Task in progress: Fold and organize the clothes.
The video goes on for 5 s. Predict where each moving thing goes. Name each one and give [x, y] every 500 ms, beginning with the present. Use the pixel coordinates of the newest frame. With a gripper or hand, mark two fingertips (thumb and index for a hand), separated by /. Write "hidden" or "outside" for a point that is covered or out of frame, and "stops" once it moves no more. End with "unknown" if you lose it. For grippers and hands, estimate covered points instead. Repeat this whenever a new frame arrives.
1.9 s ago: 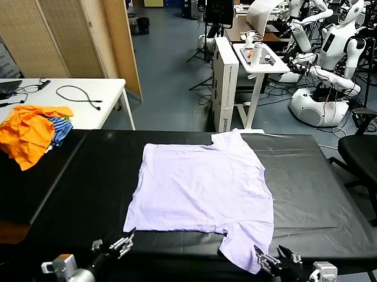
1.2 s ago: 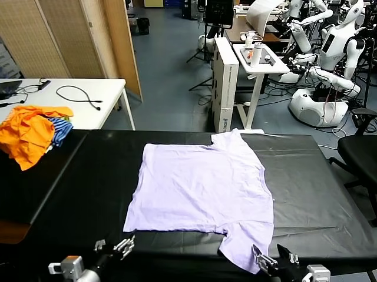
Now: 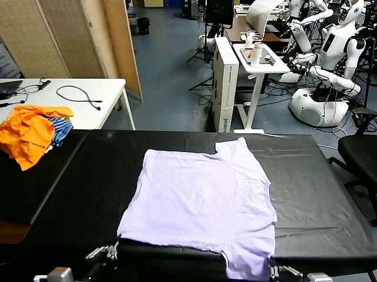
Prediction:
lavender T-shirt: [206, 206] [204, 192] [202, 185] [201, 183] [201, 182] [201, 182] [201, 182] [200, 183] [195, 191] [193, 195] [192, 197]
clear water bottle with blue label: hidden hidden hidden hidden hidden hidden [12, 14] [61, 28] [125, 12] hidden hidden
hand on the left: outside outside outside outside outside outside [7, 36]/[10, 39] [57, 26]/[62, 29] [112, 36]/[116, 40] [141, 37]/[145, 41] [164, 34]/[167, 38]
hand on the right: outside outside outside outside outside outside [13, 13]/[19, 19] [64, 26]/[67, 34] [123, 8]/[129, 12] [157, 2]/[163, 5] [184, 1]/[190, 5]
robot's left gripper: [122, 230]/[124, 230] [127, 201]/[129, 200] [128, 192]/[130, 192] [128, 190]/[130, 190] [120, 186]/[142, 188] [116, 194]/[138, 195] [116, 201]/[139, 201] [127, 203]/[129, 203] [116, 212]/[119, 212] [108, 224]/[117, 225] [94, 219]/[119, 219]
robot's right gripper: [263, 223]/[261, 223] [264, 198]/[262, 198] [258, 184]/[256, 184] [257, 183]/[254, 184] [272, 193]/[249, 196] [281, 206]/[257, 209] [274, 212]/[262, 214] [269, 217]/[267, 218] [265, 226]/[263, 226] [271, 225]/[252, 229] [273, 192]/[249, 196]

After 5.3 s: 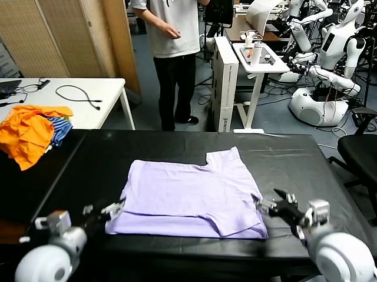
lavender T-shirt: [191, 199] [191, 199] [191, 199] [191, 199] [191, 199] [191, 198] [190, 197] [190, 197] [189, 203] [188, 208] [188, 211]
clear water bottle with blue label: hidden hidden hidden hidden hidden hidden hidden [186, 11] [223, 18] [250, 26] [259, 36]
hand on the left: [178, 32]/[181, 36] [178, 29]/[180, 34] [178, 26]/[179, 31] [177, 24]/[177, 28] [175, 21]/[175, 25] [177, 17]/[177, 21] [181, 11]/[180, 16] [185, 6]/[183, 12] [183, 21]/[181, 26] [184, 31]/[183, 35] [188, 33]/[187, 38]
hand on the right: [201, 1]/[206, 4] outside outside outside outside outside outside [190, 7]/[189, 14] [222, 18]/[226, 20] [246, 28]/[252, 26] [254, 37]/[261, 35]
robot's left gripper: [107, 193]/[130, 191] [118, 164]/[137, 164] [127, 154]/[145, 155] [127, 159]/[145, 159] [127, 160]/[144, 161] [138, 160]/[140, 160] [138, 160]/[140, 160] [135, 161]/[137, 161] [131, 169]/[133, 169] [129, 178]/[131, 178] [129, 191]/[131, 191]
robot's right gripper: [276, 170]/[253, 173] [264, 157]/[244, 159] [255, 154]/[236, 156] [251, 154]/[233, 157] [246, 156]/[232, 159] [239, 158]/[235, 158] [239, 151]/[237, 151] [247, 153]/[245, 153] [254, 173]/[252, 174] [251, 195]/[249, 195] [252, 203]/[250, 203]

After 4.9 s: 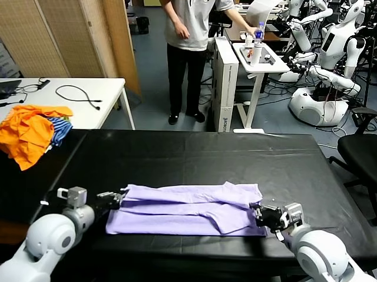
hand on the left: [188, 33]/[187, 38] [186, 33]/[185, 39] [162, 46]/[160, 52] [201, 64]/[200, 70] [247, 75]/[246, 82] [284, 89]/[280, 95] [314, 64]/[312, 70] [340, 41]/[337, 47] [339, 33]/[337, 39] outside outside
hand on the right: [255, 35]/[262, 33] [249, 45]/[254, 42] [224, 45]/[228, 49] [230, 55]/[232, 59] [296, 58]/[299, 63] [347, 78]/[349, 84] outside outside outside outside outside
robot's left gripper: [130, 189]/[131, 190] [124, 197]/[126, 197] [120, 200]/[128, 202] [107, 192]/[129, 194] [112, 185]/[133, 186] [119, 190]/[136, 191] [129, 193]/[131, 193] [129, 189]/[131, 189] [126, 185]/[135, 186] [107, 188]/[128, 189] [108, 203]/[129, 201]
robot's right gripper: [251, 203]/[249, 203] [251, 204]/[249, 205] [253, 205]/[244, 208] [264, 186]/[241, 192] [263, 183]/[242, 186] [262, 186]/[241, 188] [252, 185]/[246, 186] [256, 183]/[254, 183] [259, 182]/[248, 183] [266, 180]/[244, 182] [265, 179]/[243, 181]

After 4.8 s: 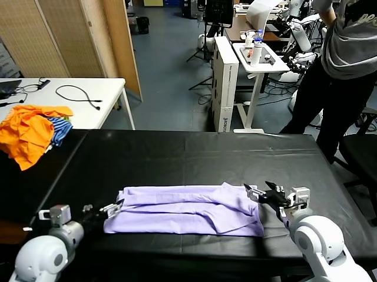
lavender T-shirt: [186, 210] [186, 210] [175, 209] [162, 207] [153, 204] stops
robot's left gripper: [105, 198]/[127, 198] [114, 207]/[132, 204] [125, 206]/[128, 205] [81, 185]/[85, 185] [90, 182]/[94, 182] [141, 179]/[144, 179] [162, 194]/[165, 194] [170, 198]/[173, 198] [169, 196]/[186, 198] [138, 175]/[161, 177] [113, 176]/[137, 177]
robot's right gripper: [265, 179]/[243, 181] [264, 178]/[242, 181] [264, 178]/[242, 180] [264, 178]/[241, 180] [268, 181]/[246, 182] [274, 188]/[251, 188] [274, 190]/[251, 190] [269, 189]/[247, 190] [258, 187]/[236, 191] [223, 184]/[203, 191] [190, 175]/[170, 185]

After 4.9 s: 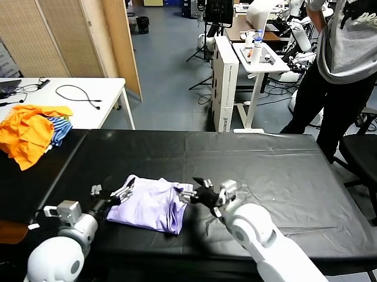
lavender T-shirt: [151, 203] [151, 203] [154, 203] [154, 203] [154, 203] [154, 203] [146, 203] [113, 200] [84, 195] [108, 199] [144, 207]
robot's left gripper: [114, 175]/[139, 176] [110, 178]/[134, 179] [108, 175]/[132, 176] [115, 181]/[134, 181] [119, 186]/[135, 184] [124, 189]/[138, 186] [129, 188]/[131, 187] [96, 186]/[99, 185] [50, 167]/[54, 167] [118, 183]/[121, 183] [169, 190]/[179, 191]
robot's right gripper: [193, 176]/[173, 185] [201, 180]/[182, 191] [207, 179]/[188, 189] [232, 172]/[210, 178] [239, 174]/[216, 181] [239, 173]/[216, 180] [240, 174]/[217, 181] [254, 186]/[231, 191] [251, 188]/[229, 193] [252, 194]/[229, 199] [238, 198]/[217, 201]

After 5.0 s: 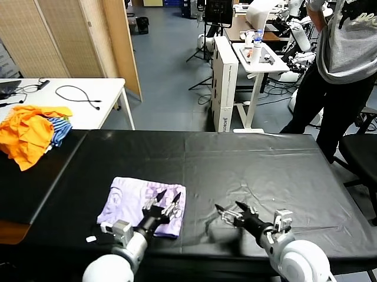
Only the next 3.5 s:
lavender T-shirt: [144, 207] [144, 207] [163, 201] [182, 196] [196, 192] stops
robot's left gripper: [169, 190]/[179, 191] [137, 171]/[162, 177] [126, 172]/[151, 177] [123, 174]/[148, 178] [124, 177]/[149, 180] [117, 177]/[142, 179] [114, 192]/[139, 194] [105, 214]/[132, 216]
robot's right gripper: [238, 198]/[217, 201] [206, 208]/[187, 209] [180, 215]/[167, 216] [201, 200]/[199, 200] [235, 186]/[226, 188] [256, 175]/[234, 182] [282, 187]/[256, 191] [290, 208]/[262, 210]

